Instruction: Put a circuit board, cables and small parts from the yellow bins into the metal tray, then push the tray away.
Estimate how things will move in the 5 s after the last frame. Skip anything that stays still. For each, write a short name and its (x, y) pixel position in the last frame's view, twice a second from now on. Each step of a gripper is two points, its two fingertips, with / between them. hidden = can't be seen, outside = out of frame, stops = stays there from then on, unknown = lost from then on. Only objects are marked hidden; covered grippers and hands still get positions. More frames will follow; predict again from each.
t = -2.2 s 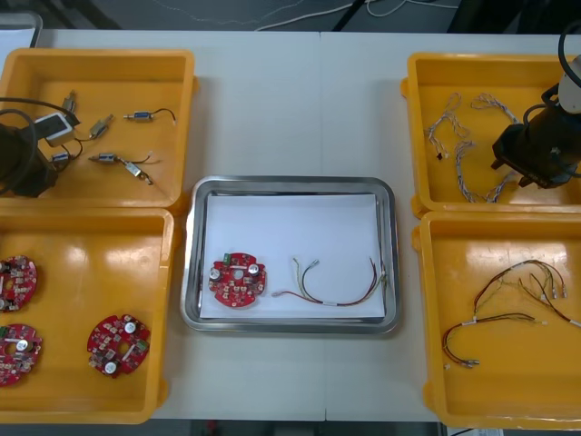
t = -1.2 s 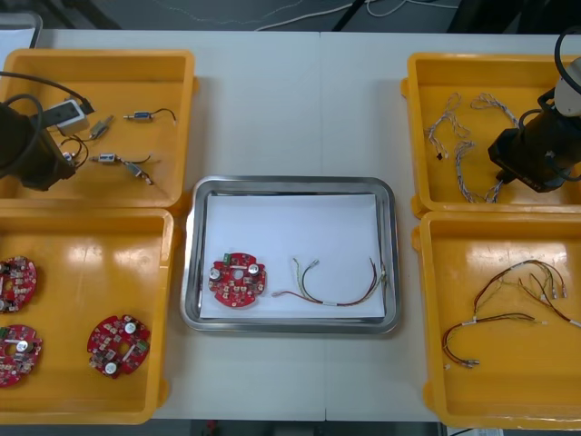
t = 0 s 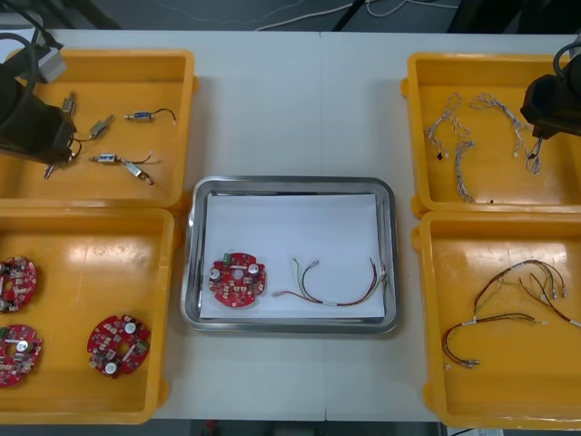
small silver solenoid with black wire: (54, 163) (70, 157) (116, 175) hidden hidden hidden (209, 229) (215, 227) hidden hidden hidden
white twisted cable: (543, 134) (576, 138) (556, 123) (536, 127) (516, 132) (499, 138) (486, 144) stops
robot's left gripper: (65, 158)/(57, 156) (86, 150)/(77, 147) (124, 166)/(114, 166) (171, 182)/(162, 183) (201, 204)/(192, 204) (210, 220)/(202, 219) (213, 231)/(205, 230) (220, 226)/(213, 225) (224, 222)/(216, 221) (228, 217)/(221, 216) (235, 216)/(213, 214)
robot's right gripper: (537, 136)/(537, 136) (569, 140)/(570, 140) (558, 130)/(559, 130) (538, 120)/(539, 120) (519, 137)/(519, 137) (496, 153)/(496, 152) (486, 155)/(486, 155) stops

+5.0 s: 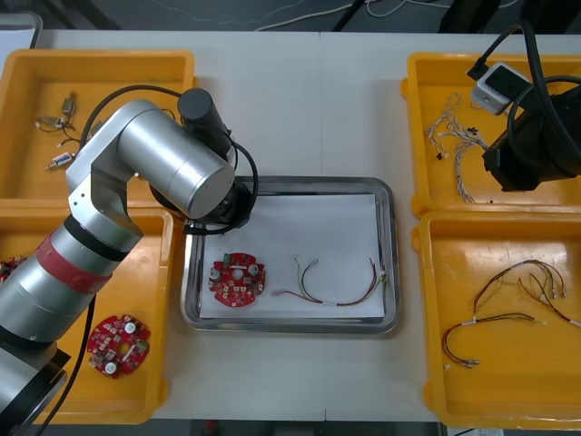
white twisted cable: (483, 146) (483, 146) (483, 146) (478, 152) (457, 161) (417, 169) (378, 191) (360, 208) (343, 225) (329, 230) (323, 221)
robot's left gripper: (235, 216)/(213, 214) (240, 215)/(213, 213) (239, 195)/(210, 192) (184, 176)/(153, 176) (147, 160)/(113, 162) (113, 154)/(80, 159) (110, 140)/(84, 159) (112, 137)/(88, 157) (94, 142)/(63, 152) (55, 141)/(21, 139) (44, 146)/(19, 128)
robot's right gripper: (487, 158)/(488, 158) (487, 158)/(488, 158) (487, 158)/(488, 158) (483, 164)/(483, 163) (453, 173)/(453, 172) (423, 179)/(423, 178) (380, 195)/(380, 194) (348, 221)/(348, 220) (330, 234)/(330, 233) (332, 245)/(331, 227) (326, 249)/(325, 222)

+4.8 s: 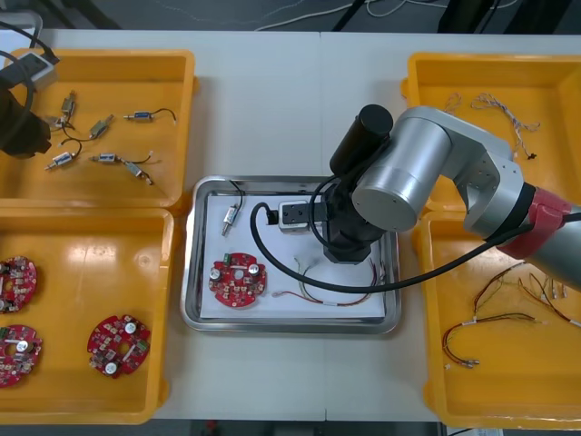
robot's left gripper: (46, 147)/(18, 130) (42, 148)/(17, 131) (58, 148)/(34, 132) (79, 158)/(56, 143) (74, 160)/(51, 143) (77, 166)/(55, 149) (80, 168)/(58, 151) (69, 166)/(57, 157) (66, 165)/(59, 160) (75, 166)/(68, 161) (83, 168)/(77, 162)
robot's right gripper: (329, 253)/(327, 226) (327, 239)/(328, 211) (343, 229)/(344, 201) (375, 206)/(388, 180) (413, 185)/(437, 165) (455, 188)/(486, 174) (496, 201)/(529, 191) (526, 207)/(562, 202) (560, 227)/outside (563, 232)/outside (557, 238)/outside

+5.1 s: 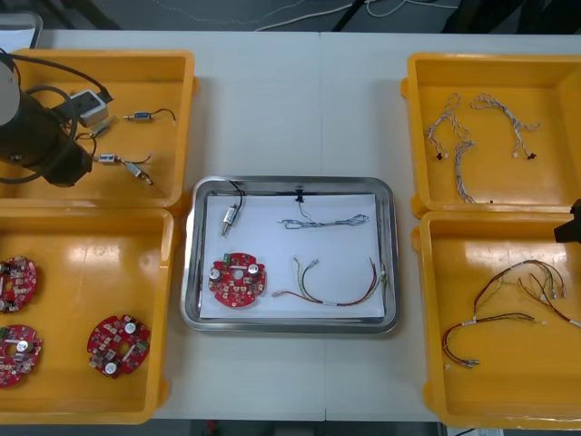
robot's left gripper: (84, 169)/(78, 163) (92, 171)/(84, 166) (122, 177)/(112, 175) (160, 192)/(150, 189) (194, 211)/(184, 208) (220, 229)/(211, 226) (239, 236)/(230, 232) (250, 230)/(241, 227) (251, 226)/(242, 223) (254, 223)/(246, 220) (259, 224)/(242, 219)

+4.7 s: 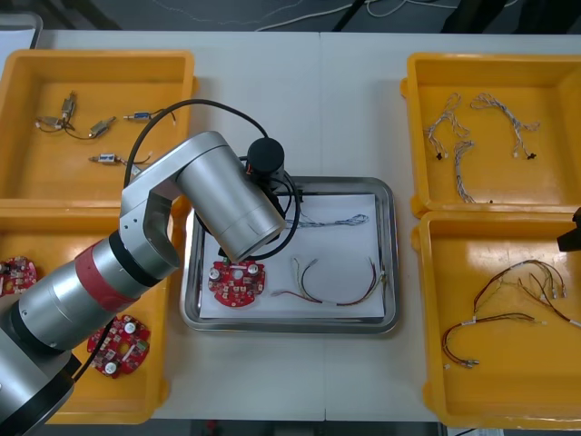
robot's left gripper: (255, 223)/(246, 220) (263, 225)/(238, 218) (266, 227)/(238, 219) (237, 214)/(206, 207) (179, 177)/(145, 171) (115, 179)/(80, 179) (64, 195)/(28, 194) (54, 202)/(19, 202) stops
robot's right gripper: (560, 247)/outside (560, 247)/outside (560, 247)/outside (561, 247)/outside (561, 247)/outside (561, 247)/outside (536, 253)/(568, 250) (462, 267)/(489, 254) (407, 278)/(428, 256) (338, 290)/(352, 261) (310, 323)/(315, 290)

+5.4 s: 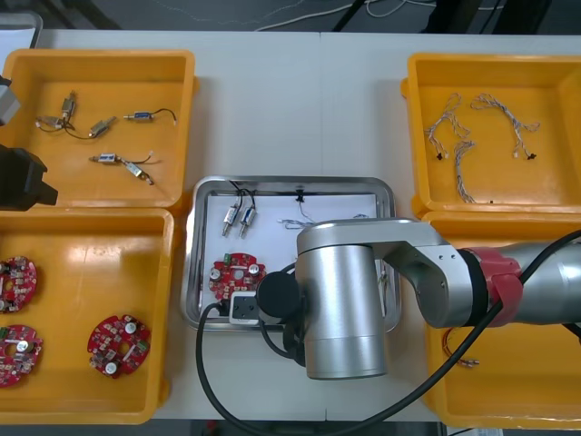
small silver solenoid with black wire: (231, 215) (231, 215) (231, 214) (230, 209) (232, 197) (241, 167) (240, 144) (237, 127) (241, 108) (244, 90) (244, 74)
small silver solenoid with black wire: (248, 216) (248, 216) (248, 215) (248, 211) (249, 198) (257, 169) (256, 146) (252, 128) (256, 109) (258, 92) (258, 75)
white twisted cable: (322, 218) (322, 218) (322, 217) (321, 213) (322, 201) (328, 173) (325, 147) (320, 126) (322, 108) (324, 92) (323, 76)
metal tray lined with white paper: (290, 254) (290, 254) (290, 254) (290, 249) (291, 235) (297, 203) (296, 177) (294, 156) (297, 135) (298, 116) (296, 99)
round red circuit board: (237, 280) (237, 280) (237, 279) (237, 274) (238, 260) (245, 227) (246, 202) (245, 183) (248, 162) (251, 143) (251, 124)
multicoloured wire harness: (332, 287) (332, 287) (332, 286) (331, 281) (331, 268) (337, 236) (336, 207) (335, 182) (337, 162) (338, 150) hidden
robot's right gripper: (301, 336)/(302, 303) (290, 341)/(291, 309) (286, 342)/(287, 311) (285, 329)/(285, 318) (286, 311)/(287, 301) (290, 275)/(291, 266) (292, 245)/(292, 236) (292, 224)/(292, 216) (294, 201)/(294, 194) (292, 178)/(293, 171) (292, 160)/(292, 153)

